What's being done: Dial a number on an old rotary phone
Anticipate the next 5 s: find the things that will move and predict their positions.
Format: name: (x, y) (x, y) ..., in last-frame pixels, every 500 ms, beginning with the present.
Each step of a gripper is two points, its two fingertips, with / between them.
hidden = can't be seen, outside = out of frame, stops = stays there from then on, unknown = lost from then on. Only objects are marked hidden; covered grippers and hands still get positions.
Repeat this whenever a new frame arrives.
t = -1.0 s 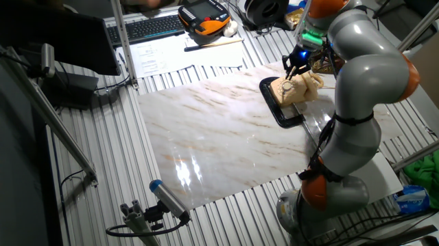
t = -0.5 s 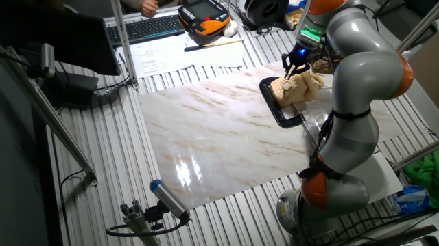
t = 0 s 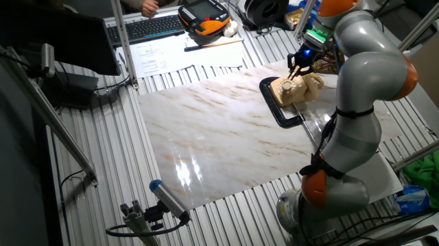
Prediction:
gripper: (288, 78)/(290, 79) (290, 80)/(292, 81) (288, 82)/(289, 84) (286, 82)/(287, 84) (286, 81)/(288, 83) (287, 82)/(288, 83) (288, 82)/(289, 84) (288, 83)/(289, 84) (288, 83)/(289, 85) (289, 84)/(290, 86) (288, 87)/(289, 88)

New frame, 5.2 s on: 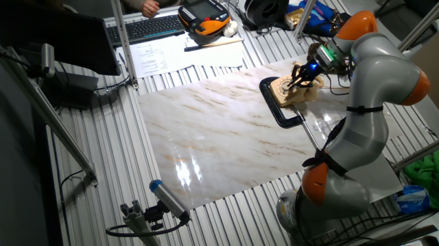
gripper: (287, 87)/(288, 88) (287, 87)/(288, 89) (287, 87)/(288, 88) (286, 87)/(287, 89) (285, 88)/(286, 90) (283, 89)/(283, 90) (281, 89)/(281, 90) (280, 89)/(281, 90) (279, 88)/(279, 90) (279, 87)/(279, 89) (278, 85)/(279, 86)

